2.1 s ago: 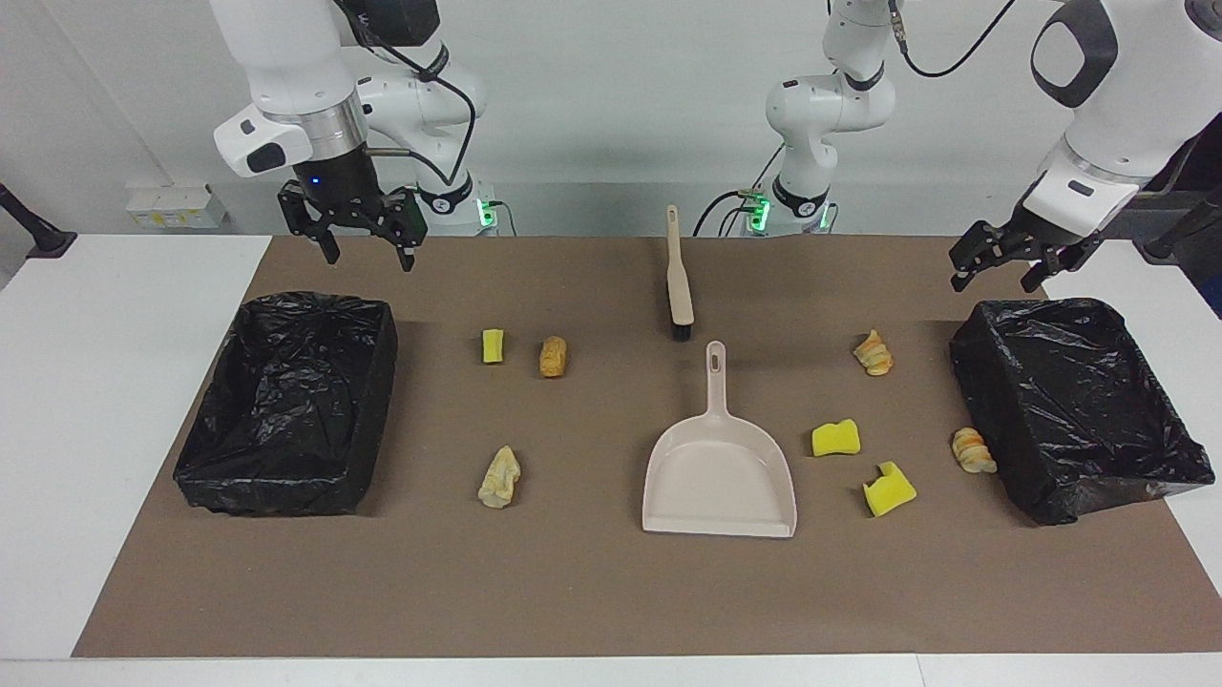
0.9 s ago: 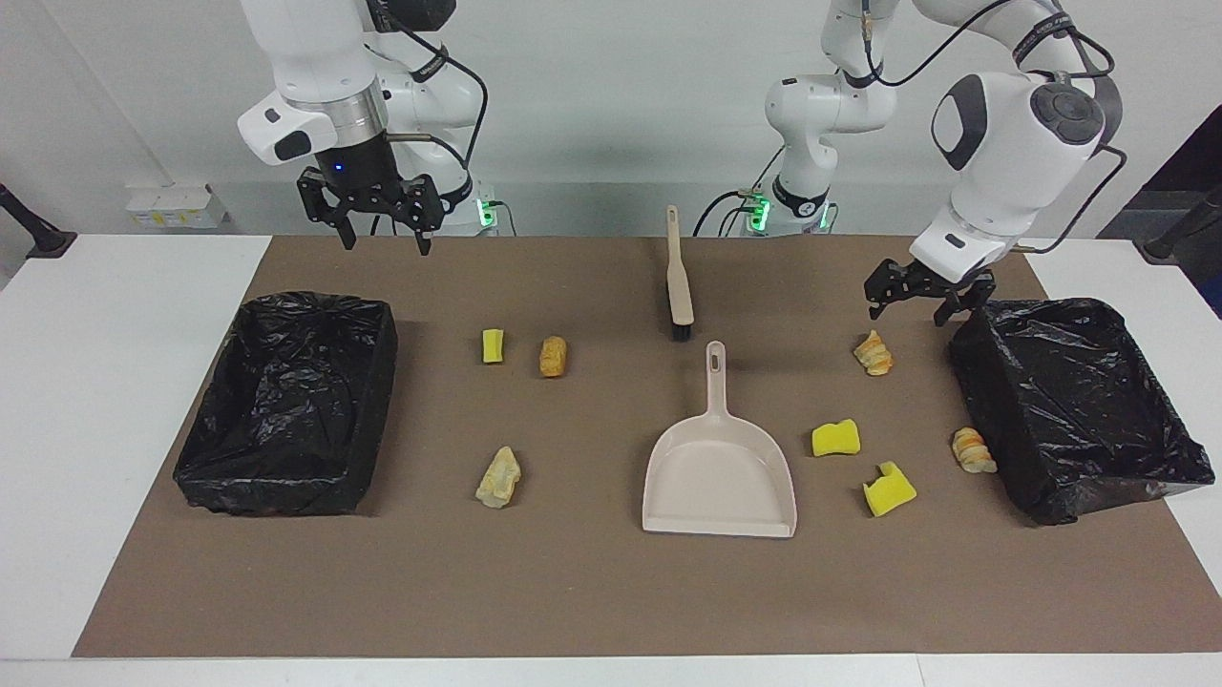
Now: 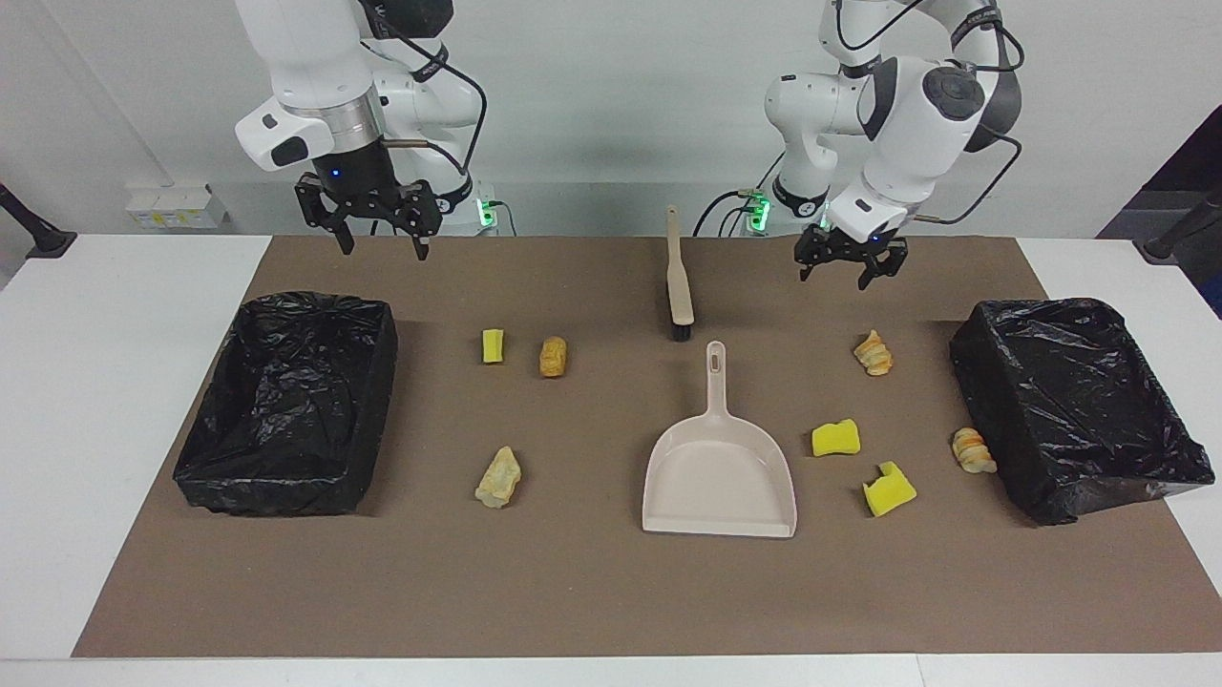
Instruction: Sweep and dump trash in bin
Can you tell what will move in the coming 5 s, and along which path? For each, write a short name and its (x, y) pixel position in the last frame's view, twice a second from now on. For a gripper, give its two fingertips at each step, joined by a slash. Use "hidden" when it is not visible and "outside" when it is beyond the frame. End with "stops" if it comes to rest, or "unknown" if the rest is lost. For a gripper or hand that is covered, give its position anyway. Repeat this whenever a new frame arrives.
beige hand brush with black bristles: (678, 282) (678, 282) (678, 282) (678, 282) (678, 282) (676, 282) (671, 281) (676, 282) (682, 281) (701, 281) (754, 284)
robot's left gripper: (808, 279)/(862, 287) (754, 255)/(804, 266) (680, 249)/(727, 258) (650, 241)/(694, 247) (648, 240)/(686, 245) (653, 243)/(684, 247) (663, 247)/(675, 248) (669, 245)/(681, 246) (674, 243)/(686, 244) (681, 240)/(694, 241) (729, 243)/(742, 241)
robot's right gripper: (353, 251)/(421, 256) (377, 263)/(445, 266) (456, 328)/(523, 329) (582, 361)/(644, 363) (666, 376)/(722, 380) (694, 378)/(748, 379) (695, 378)/(747, 379) (697, 380)/(740, 381) (705, 383)/(728, 384) (697, 388)/(716, 389) (670, 371)/(689, 367)

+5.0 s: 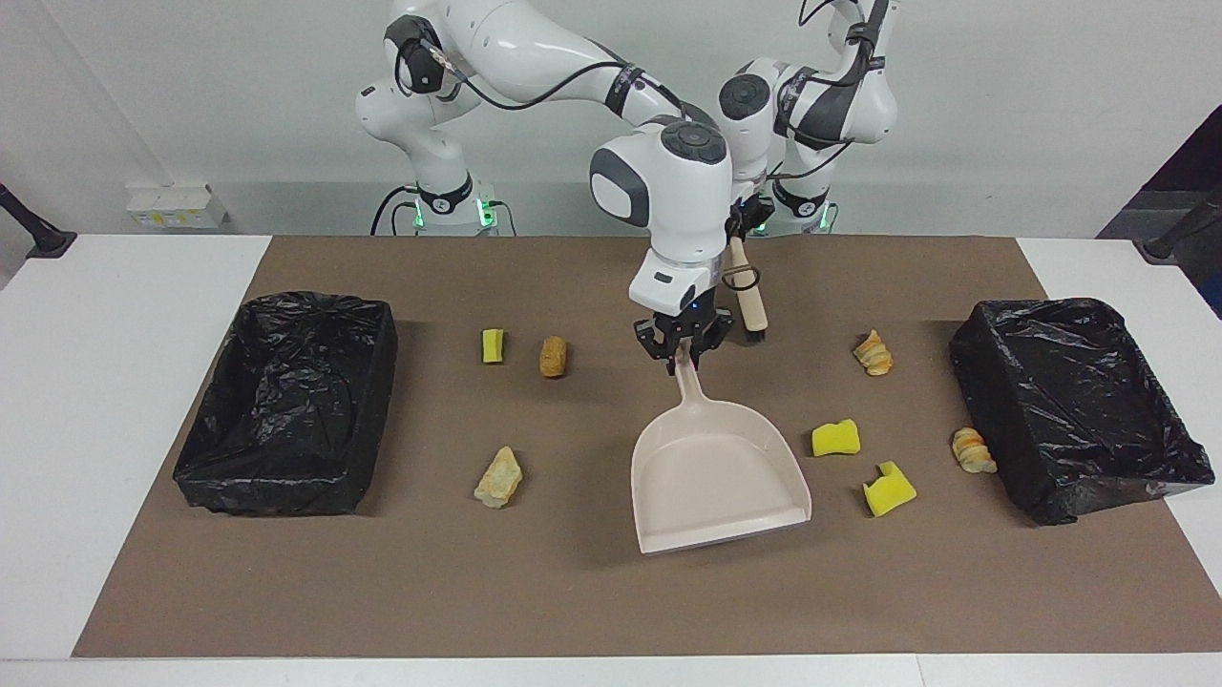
beige dustpan: (716, 464) (727, 445) (712, 427) (694, 408) (687, 405) stops
beige hand brush with black bristles: (745, 282) (855, 298) (912, 342) (960, 393) (944, 416) (925, 421) (983, 422) (965, 436) (947, 436) (977, 440) (916, 444)
notched yellow sponge piece: (888, 490) (888, 490) (888, 490) (888, 490) (884, 491) (873, 492) (873, 492) (873, 492) (873, 492) (873, 492) (860, 489)
small striped croissant: (974, 450) (974, 450) (974, 450) (974, 450) (976, 453) (976, 454) (975, 454) (971, 454) (926, 453) (916, 452) (883, 448)
robot's left gripper: (724, 243)/(737, 240) (812, 259)/(824, 252) (909, 305)/(923, 299) (941, 348)/(958, 344) (916, 371)/(931, 368) (898, 364)/(914, 362) (966, 372)/(983, 369) (948, 386)/(964, 384) (904, 377)/(921, 376) (970, 389)/(986, 387) (909, 396)/(925, 399)
robot's right gripper: (673, 372)/(693, 369) (649, 371)/(664, 362) (635, 376)/(643, 362) (610, 386)/(612, 371) (596, 394)/(597, 378) stops

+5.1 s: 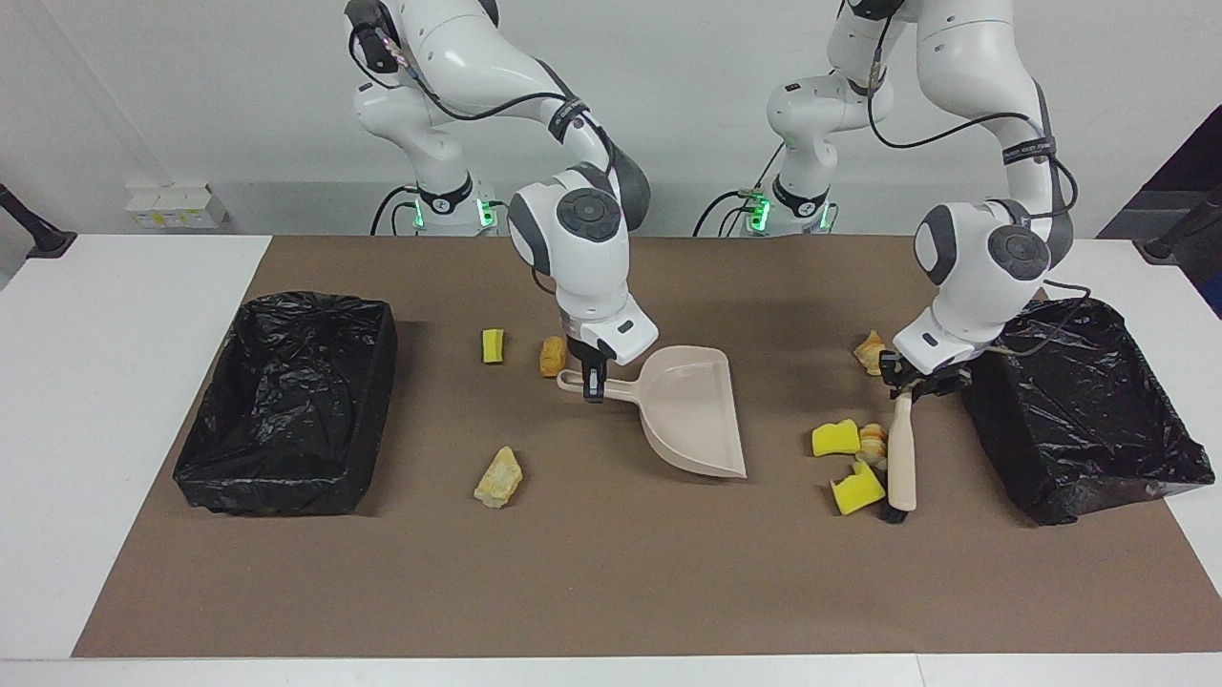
beige hand brush with black bristles: (899, 445) (848, 426) (874, 425) (841, 420) (777, 406) (742, 381) (820, 346) (891, 319) (882, 314) (861, 348) (825, 380)
yellow sponge piece: (834, 439) (783, 410) (783, 410) (761, 401) (719, 390) (654, 420) (647, 409) (646, 411) (654, 416) (653, 416) (646, 410)
notched yellow sponge piece: (857, 489) (800, 473) (800, 473) (782, 473) (751, 470) (731, 455) (760, 435) stops
small striped croissant: (874, 447) (821, 422) (821, 422) (797, 416) (748, 404) (673, 386) (661, 374) (662, 377) (675, 383) (677, 384) (668, 378)
small golden croissant: (873, 353) hidden (873, 353) (873, 353) (873, 353) (873, 353) (873, 353) (873, 353) (870, 359) (850, 389) (807, 423)
robot's left gripper: (897, 396)/(913, 399) (857, 378)/(872, 384) (882, 377)/(897, 381) (842, 379)/(856, 382) (769, 357)/(783, 361) (739, 327)/(753, 331) (790, 303)/(804, 300) (844, 290)/(854, 281) (837, 278)/(847, 269) (828, 308)/(840, 304) (808, 343)/(821, 341)

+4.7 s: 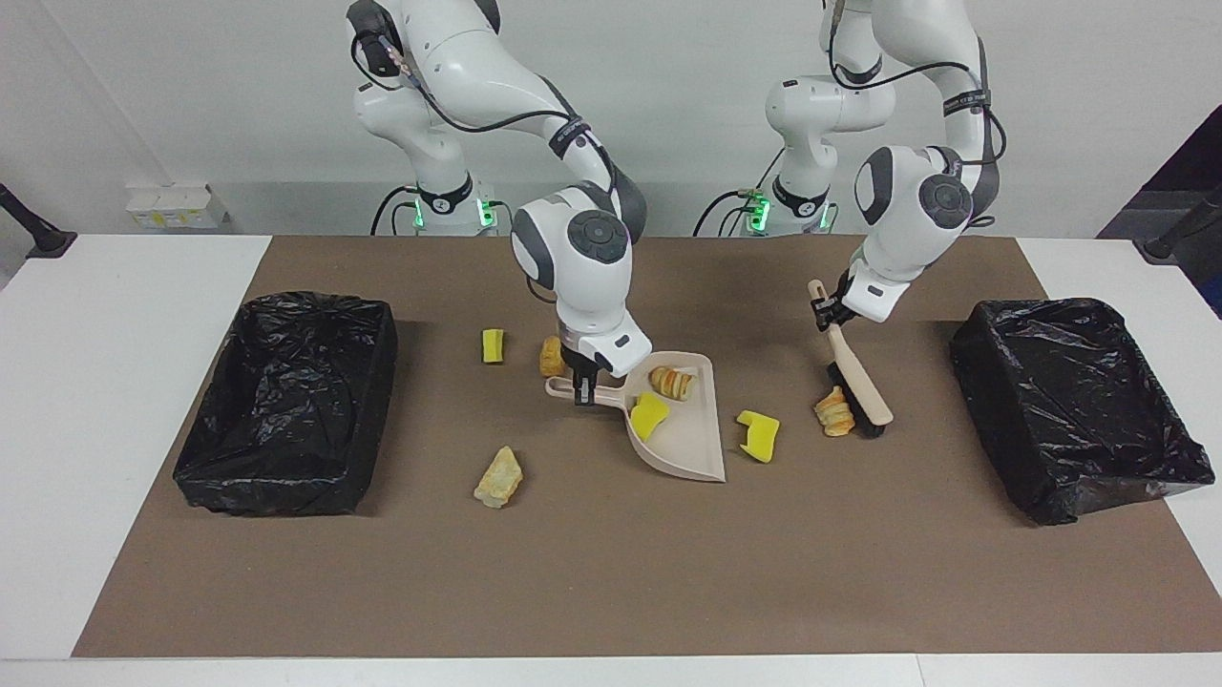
beige dustpan: (666, 410) (663, 403) (657, 403) (651, 404) (638, 405) (606, 405) (549, 400) (468, 396) (412, 396) (362, 397) (308, 383)
beige hand brush with black bristles: (852, 370) (800, 389) (715, 372) (753, 363) (768, 341) (744, 308) (713, 294) (701, 290) stops
yellow sponge piece: (647, 414) (645, 407) (638, 399) (632, 399) (619, 400) (586, 399) (527, 392) (446, 385) (391, 385) (343, 383) (288, 370)
notched yellow sponge piece: (760, 435) (747, 439) (664, 428) (652, 427) (635, 428) (601, 428) (539, 425) (455, 421) (396, 421) (344, 419) (290, 406)
small striped croissant: (670, 382) (666, 374) (663, 374) (654, 374) (643, 375) (620, 375) (571, 370) (499, 364) (447, 365) (401, 364) (347, 351)
small golden croissant: (834, 412) (781, 433) (692, 418) (682, 419) (668, 421) (640, 423) (583, 419) (502, 415) (445, 415) (395, 415) (340, 401)
robot's left gripper: (822, 327)/(834, 324) (783, 347)/(796, 347) (706, 329)/(720, 331) (733, 332)/(746, 334) (759, 297)/(772, 297) (720, 258)/(733, 257) (683, 254)/(695, 253) (687, 268)/(722, 263) (768, 324)/(815, 319) (822, 356)/(878, 355) (883, 345)/(947, 349)
robot's right gripper: (582, 407)/(583, 391) (580, 400)/(580, 384) (574, 399)/(574, 383) (565, 402)/(564, 386) (556, 403)/(557, 386) (511, 398)/(514, 381) (439, 388)/(446, 371) (361, 374)/(370, 357) (302, 374)/(313, 356) (247, 369)/(261, 352) (189, 358)/(203, 341)

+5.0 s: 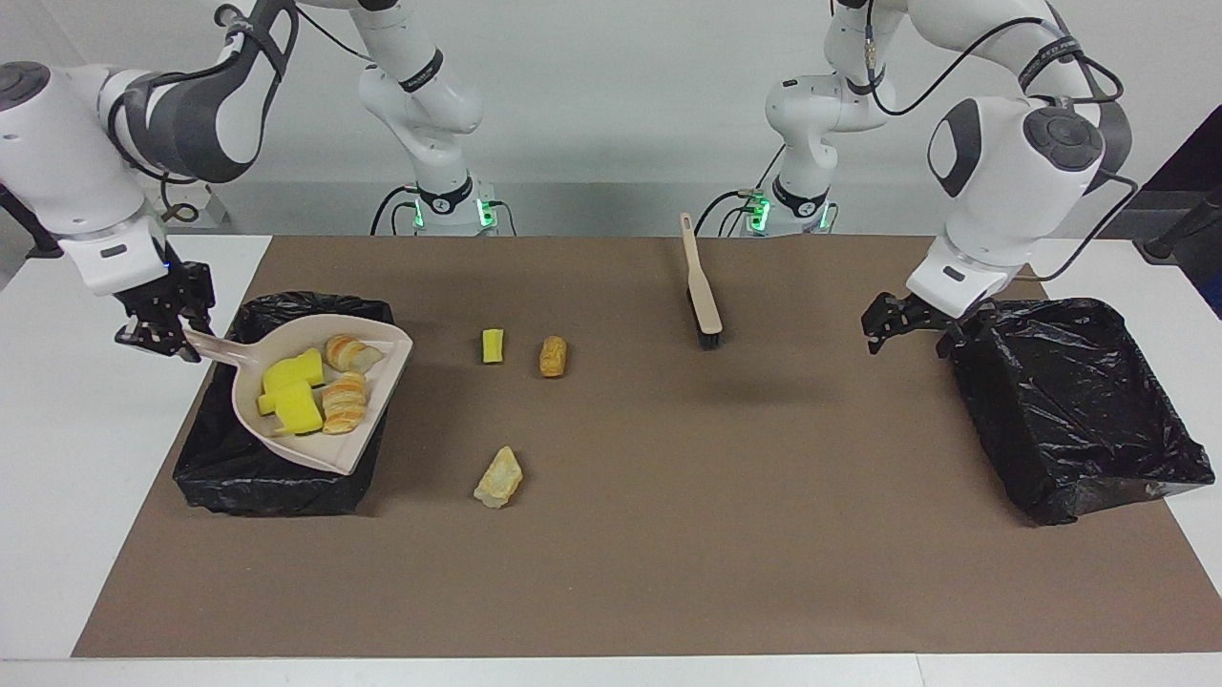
beige dustpan: (311, 385) (269, 363) (252, 357) (256, 360) (250, 353) (239, 339) (272, 336) (327, 351) (389, 363) (487, 382) (608, 416)
yellow sponge piece: (292, 372) (248, 349) (244, 347) (288, 360) (316, 371) (312, 375) (296, 376) stops
notched yellow sponge piece: (294, 408) (252, 384) (249, 383) (280, 397) (307, 411) stops
small striped croissant: (351, 353) (306, 334) (298, 333) (340, 344) (359, 349) stops
small golden croissant: (344, 403) (302, 382) (298, 382) (328, 388) (344, 392) (346, 393) (346, 393) hidden (346, 393) stops
robot's left gripper: (877, 349)/(940, 351) (906, 321)/(971, 323) (904, 309)/(968, 310) (904, 309)/(968, 310) (881, 307)/(946, 311) (905, 310)/(970, 312) (911, 308)/(977, 316) (927, 308)/(989, 314) (932, 291)/(995, 297) (931, 289)/(996, 293) (936, 284)/(1001, 288)
robot's right gripper: (195, 359)/(208, 342) (149, 333)/(162, 316) (129, 323)/(140, 306) (138, 317)/(150, 300) (150, 300)/(161, 283) (119, 269)/(132, 253) (153, 270)/(168, 255) (207, 284)/(223, 270) (278, 292)/(295, 279) (398, 294)/(416, 284) (547, 326)/(566, 320)

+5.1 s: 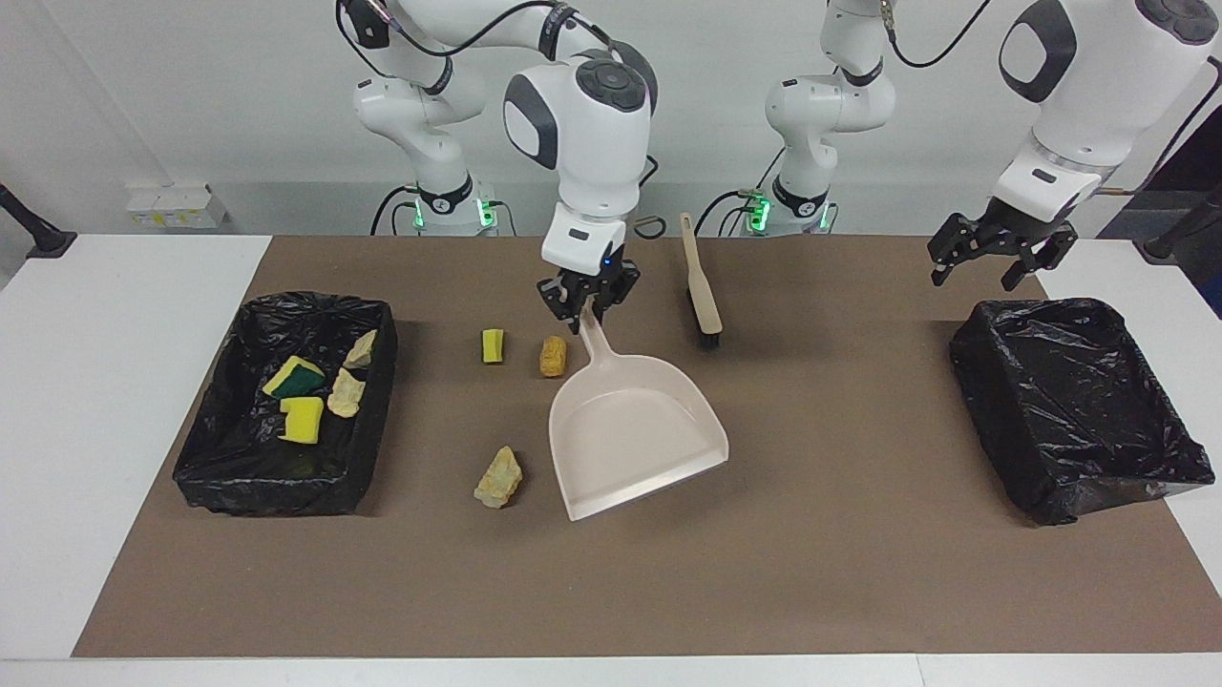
beige dustpan: (632, 424) (694, 438) (728, 449) (735, 455) stops
robot's left gripper: (941, 281)/(1006, 285) (944, 278)/(1010, 281) (944, 278)/(1009, 281) (944, 277)/(1010, 280) (946, 276)/(1011, 279) (954, 267)/(1020, 270) (953, 268)/(1019, 270) (952, 267)/(1018, 270) (950, 266)/(1015, 268) (947, 265)/(1012, 268) (857, 319)/(919, 329)
robot's right gripper: (574, 330)/(593, 325) (670, 347)/(689, 346) (704, 366)/(722, 364) (707, 372)/(725, 371) (699, 371)/(740, 368) (618, 347)/(684, 348) (560, 316)/(627, 320) (540, 312)/(607, 318) (541, 313)/(607, 318) (530, 317)/(596, 322) (515, 321)/(582, 326)

